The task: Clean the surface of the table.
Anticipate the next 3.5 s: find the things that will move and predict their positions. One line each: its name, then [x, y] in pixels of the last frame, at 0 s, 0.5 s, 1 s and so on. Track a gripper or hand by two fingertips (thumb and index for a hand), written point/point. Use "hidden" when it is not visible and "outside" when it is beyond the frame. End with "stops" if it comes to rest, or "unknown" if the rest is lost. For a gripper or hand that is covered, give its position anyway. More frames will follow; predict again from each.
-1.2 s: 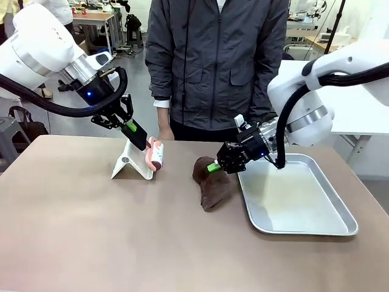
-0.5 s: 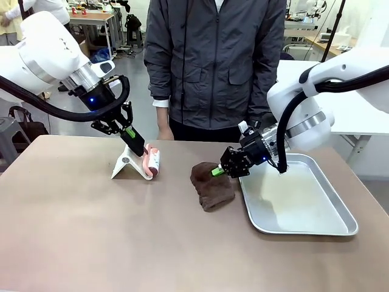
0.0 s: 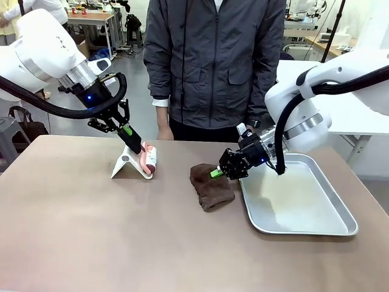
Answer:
hand on the right: [244, 144]/[247, 150] [244, 144]/[247, 150] [244, 144]/[247, 150] [244, 144]/[248, 150] [244, 144]/[248, 150] [240, 144]/[244, 150] [236, 144]/[240, 150] [234, 143]/[239, 150]
robot's left gripper: [131, 134]/[126, 137] [130, 135]/[124, 138] [135, 130]/[114, 141] [131, 130]/[112, 140] [127, 123]/[104, 137] [124, 113]/[102, 129] [106, 97]/[89, 120] [71, 102]/[69, 130]
robot's right gripper: [214, 178]/[212, 177] [214, 178]/[212, 176] [221, 181]/[210, 169] [223, 182]/[210, 167] [223, 181]/[210, 166] [230, 171]/[218, 156] [249, 152]/[249, 130] [274, 154]/[283, 129]

